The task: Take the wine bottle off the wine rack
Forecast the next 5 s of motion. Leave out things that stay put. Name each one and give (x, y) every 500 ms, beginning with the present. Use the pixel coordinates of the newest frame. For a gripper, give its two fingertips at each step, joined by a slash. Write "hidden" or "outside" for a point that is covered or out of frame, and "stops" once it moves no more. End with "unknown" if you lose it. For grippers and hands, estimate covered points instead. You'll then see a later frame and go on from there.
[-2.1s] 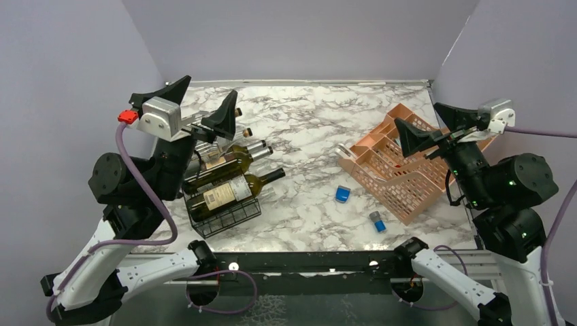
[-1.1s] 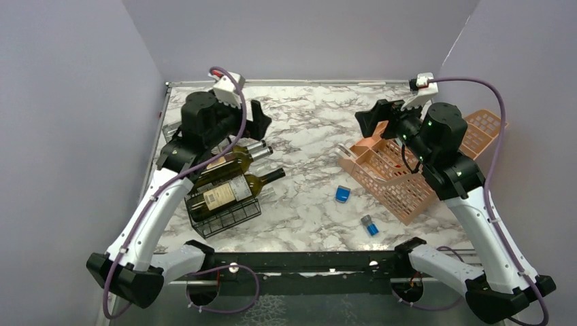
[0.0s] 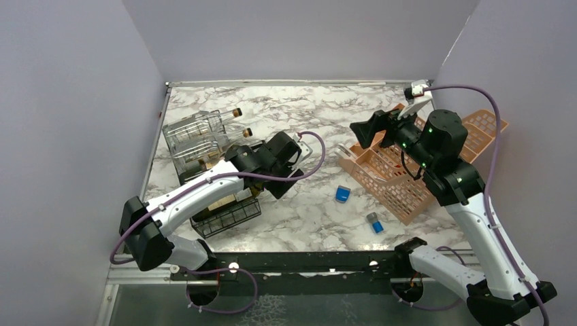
green wine bottle with cream label: (231, 193) (231, 193) (231, 193) (231, 193) (234, 190) (240, 186) (238, 180) (239, 171) (265, 162) (280, 161) (290, 160)
robot's left gripper: (267, 174)/(282, 190) (268, 167)/(280, 182) (265, 168)/(274, 182) (266, 170)/(273, 181) (270, 162)/(276, 170) (274, 148)/(280, 156) (262, 138)/(270, 144) (233, 128)/(243, 131) (263, 119)/(274, 122) (285, 121)/(294, 125) (295, 121)/(304, 126)
robot's right gripper: (353, 123)/(379, 115) (352, 125)/(378, 116) (352, 126)/(378, 117) (352, 127)/(378, 119) (352, 127)/(378, 119) (350, 127)/(376, 119) (337, 135)/(360, 126) (320, 144)/(338, 132) (283, 164)/(290, 143) (281, 162)/(287, 139) (280, 163)/(286, 140)

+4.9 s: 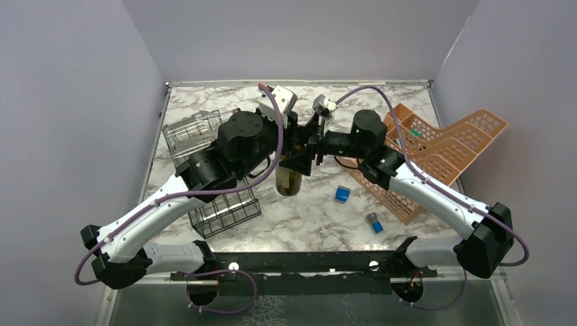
green wine bottle with cream label: (289, 160) (291, 160) (294, 160) (307, 122) (310, 88) (324, 75) stops
robot's left gripper: (293, 120)/(302, 125) (296, 121)/(305, 126) (278, 108)/(309, 125) (230, 107)/(266, 116) (214, 119)/(251, 124) (215, 119)/(251, 121) (216, 118)/(253, 121) (216, 118)/(252, 120) (227, 123)/(262, 128) (257, 133)/(287, 147) (261, 140)/(279, 157)
robot's right gripper: (280, 163)/(286, 141) (278, 161)/(284, 142) (280, 156)/(290, 140) (293, 110)/(312, 103) (298, 76)/(319, 72) (312, 63)/(332, 61) (316, 62)/(336, 62) (316, 56)/(339, 55) (323, 62)/(347, 63) (328, 111)/(351, 111) (334, 140)/(353, 135)

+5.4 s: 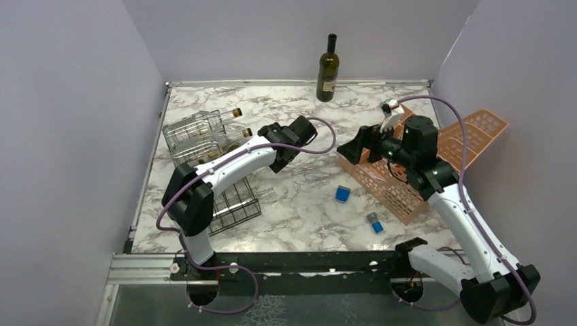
green wine bottle with silver neck: (224, 170) (224, 170) (224, 169) (230, 164) (238, 153) (250, 141) (272, 138) (287, 141) (290, 142) (289, 140) (289, 118)
robot's left gripper: (255, 147)/(267, 162) (248, 151)/(257, 163) (250, 147)/(255, 155) (248, 137)/(254, 143) (235, 124)/(244, 128) (239, 111)/(250, 114) (267, 104)/(278, 108) (284, 109)/(294, 113) (288, 111)/(297, 115) (267, 96)/(300, 109) (218, 101)/(255, 107)
robot's right gripper: (339, 148)/(358, 142) (338, 149)/(358, 143) (338, 149)/(358, 143) (337, 149)/(357, 144) (333, 150)/(353, 146) (320, 148)/(336, 141) (292, 154)/(297, 136) (277, 153)/(280, 129) (276, 150)/(279, 129) (276, 145)/(283, 127) (274, 110)/(291, 99)

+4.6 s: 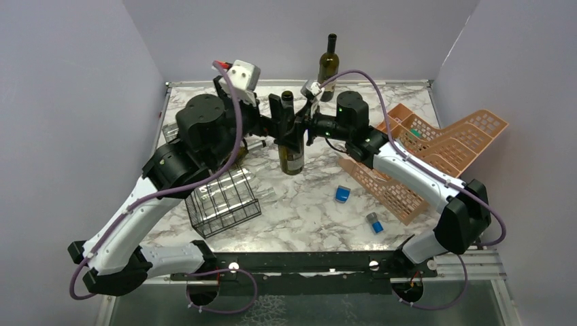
green wine bottle with silver neck: (289, 140) (290, 110) (294, 80) (297, 74) stops
robot's left gripper: (257, 94)/(291, 106) (218, 105)/(254, 111) (218, 112)/(254, 117) (220, 113)/(255, 119) (221, 114)/(256, 121) (220, 113)/(255, 120) (220, 116)/(255, 121) (235, 127)/(268, 132) (275, 150)/(298, 166) (271, 171)/(284, 188) (264, 189)/(272, 204)
robot's right gripper: (275, 139)/(285, 123) (275, 98)/(293, 89) (281, 71)/(301, 67) (284, 65)/(304, 62) (286, 69)/(305, 66) (284, 69)/(306, 65) (284, 73)/(306, 68) (299, 94)/(322, 90) (325, 145)/(347, 140) (338, 160)/(360, 152) (344, 161)/(366, 153)

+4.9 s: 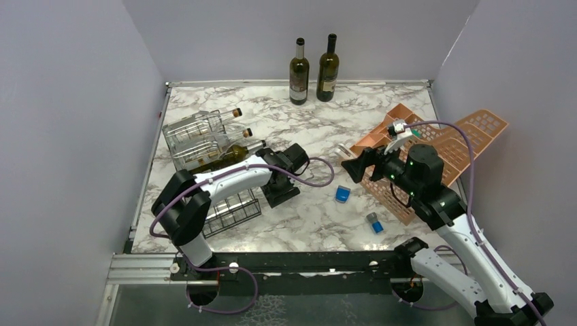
clear glass bottle: (229, 206) (229, 206) (230, 206) (238, 200) (250, 192) (261, 184) (275, 174) (289, 167) (292, 166) (294, 166) (298, 163)
robot's left gripper: (264, 189)/(272, 204) (263, 189)/(270, 203) (263, 192)/(268, 203) (266, 188)/(270, 196) (281, 176)/(285, 183) (293, 159)/(298, 166) (295, 140)/(301, 147) (298, 129)/(307, 134) (300, 128)/(308, 133) stops
robot's right gripper: (343, 161)/(366, 153) (343, 162)/(365, 154) (342, 162)/(365, 155) (341, 162)/(364, 155) (340, 162)/(363, 155) (340, 162)/(363, 155) (333, 167)/(354, 158) (314, 169)/(326, 158) (290, 163)/(305, 151) (285, 157)/(303, 147) (283, 154)/(299, 141)

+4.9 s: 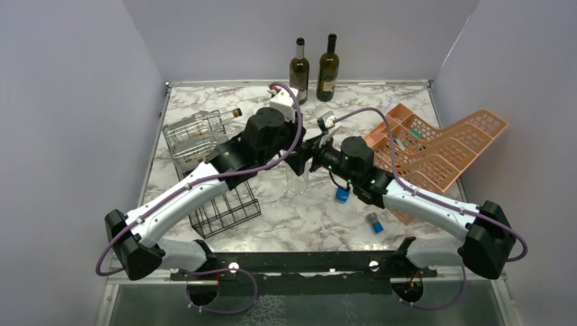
clear glass bottle: (298, 166) (301, 150) (304, 135) (310, 107) (317, 84) (321, 87) (325, 87) stops
robot's left gripper: (296, 127)/(305, 130) (289, 125)/(303, 129) (266, 115)/(297, 124) (243, 128)/(275, 136) (226, 127)/(259, 132) (217, 124)/(249, 126) (217, 123)/(250, 126) (219, 123)/(251, 126) (223, 126)/(255, 128) (249, 140)/(276, 147) (267, 130)/(290, 145)
robot's right gripper: (283, 155)/(300, 143) (282, 152)/(294, 142) (289, 140)/(303, 132) (302, 83)/(318, 79) (307, 76)/(322, 74) (317, 75)/(332, 74) (322, 79)/(337, 78) (319, 78)/(341, 77) (322, 86)/(345, 85) (320, 117)/(340, 114) (330, 145)/(350, 140)

